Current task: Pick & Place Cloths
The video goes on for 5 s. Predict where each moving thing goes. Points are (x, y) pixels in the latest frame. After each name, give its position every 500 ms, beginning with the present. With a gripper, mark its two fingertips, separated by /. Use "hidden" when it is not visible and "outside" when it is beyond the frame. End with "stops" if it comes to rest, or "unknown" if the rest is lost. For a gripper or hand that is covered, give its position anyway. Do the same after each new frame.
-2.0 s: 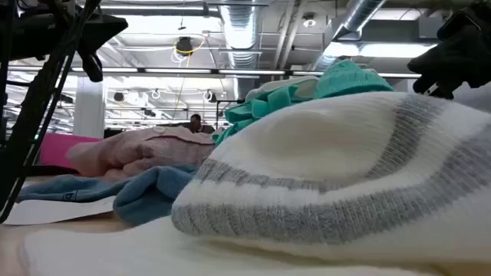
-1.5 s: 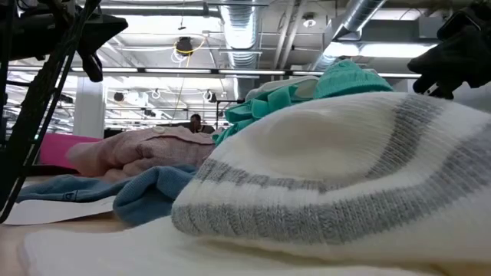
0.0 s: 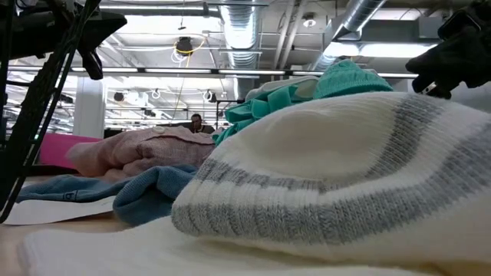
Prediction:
white cloth: (303, 100) (303, 100) (303, 100) (303, 99) (305, 94) (306, 89) (293, 67) (290, 61) (290, 61) (294, 61) (298, 60)
robot's left gripper: (125, 19)/(125, 19) (124, 17)/(124, 17) (124, 15)/(124, 15) (125, 17)/(125, 17) (125, 16)/(125, 16) (125, 16)/(125, 16) (122, 6)/(121, 5) outside (253, 29)/outside (286, 36)/(293, 6) (297, 35)/(301, 18)
robot's right gripper: (409, 71)/(408, 72) (407, 32)/(406, 34) outside (327, 6)/(334, 25) (296, 93)/(299, 103) (300, 109)/(300, 110) (284, 20)/(284, 20) (281, 6)/(281, 6) (280, 4)/(280, 4) outside outside

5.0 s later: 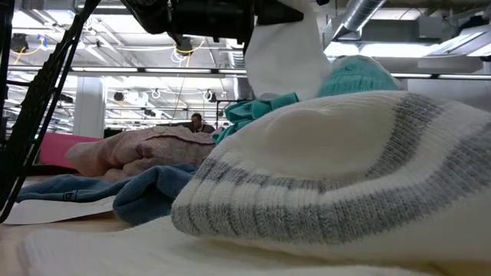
white cloth: (298, 60) (261, 29) hidden hidden hidden (11, 65) (4, 126) stops
robot's left gripper: (297, 35)/(301, 18) outside outside outside outside outside outside outside outside (309, 37)/(320, 6) (339, 69)/(358, 42)
robot's right gripper: outside outside outside outside outside outside outside (317, 30)/(316, 41) (347, 3)/(344, 22) outside outside

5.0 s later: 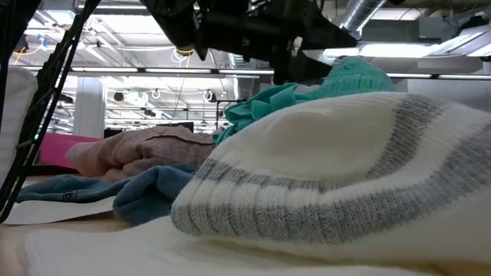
white cloth: (4, 126) (4, 126) (4, 126) (4, 126) (4, 126) (3, 138) (2, 150) hidden hidden hidden hidden
teal green garment: (311, 105) (303, 117) (293, 79) (284, 42) (138, 2) (19, 31) (8, 38) (9, 65) (11, 91) (6, 115) (4, 110)
black wire basket: (19, 100) (19, 100) (19, 100) (19, 100) (19, 100) (19, 100) (19, 100) (18, 99) (16, 98) (11, 95) (8, 92)
robot's left gripper: (339, 69)/(358, 42) (333, 137)/(354, 130) (314, 153)/(315, 153) (295, 9)/(295, 9) outside outside outside outside outside outside outside
robot's right gripper: outside outside outside outside outside outside outside outside outside outside/(351, 2) outside/(350, 4)

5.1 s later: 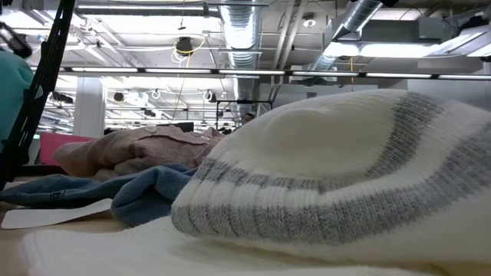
teal green garment: (4, 107) (4, 107) (4, 107) (4, 107) (4, 107) (4, 107) (4, 107) (4, 107) (7, 111) (22, 127) (35, 139)
bright blue cloth: hidden hidden hidden hidden hidden hidden (262, 44) hidden (16, 20) (26, 65) (34, 98)
black wire basket: (8, 92) (8, 92) (8, 92) (8, 92) (8, 92) (8, 92) (8, 92) (8, 92) (11, 94) (28, 103) (42, 111)
slate blue sock: (118, 192) (118, 192) (118, 192) (118, 192) (118, 192) (118, 192) (118, 192) (118, 192) (120, 191) (131, 188) (140, 186)
robot's left gripper: outside outside outside (293, 64)/(293, 44) (301, 156)/(298, 158) (276, 171)/(276, 171) outside outside outside outside outside
robot's right gripper: outside/(350, 4) (350, 6)/(349, 25) outside/(364, 23) outside outside/(374, 3) outside outside outside outside outside outside

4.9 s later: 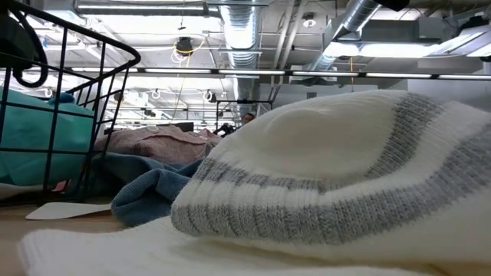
teal green garment: (35, 140) (36, 136) (38, 136) (38, 136) (41, 134) stops
bright blue cloth: (35, 101) (29, 87) (23, 77) (23, 77) (30, 89) (28, 82) stops
robot's right gripper: outside outside outside outside outside outside/(337, 2) (310, 58)/(313, 73) (315, 166)/(314, 157) (320, 202)/(324, 194) (314, 164)/(316, 163) (332, 61)/(334, 66)

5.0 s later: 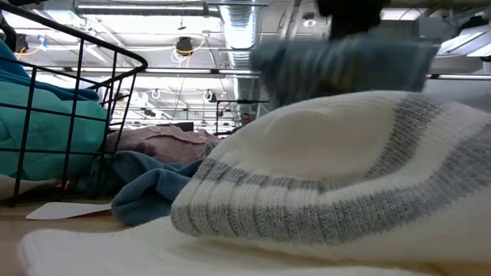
blue-grey denim garment: (343, 78) hidden (483, 37) (483, 38) hidden hidden hidden hidden hidden hidden hidden
robot's left gripper: outside outside outside outside outside outside outside outside outside (226, 22)/outside (212, 106)/(228, 93)
robot's right gripper: (332, 61)/(334, 66) outside outside outside outside outside outside outside outside outside outside

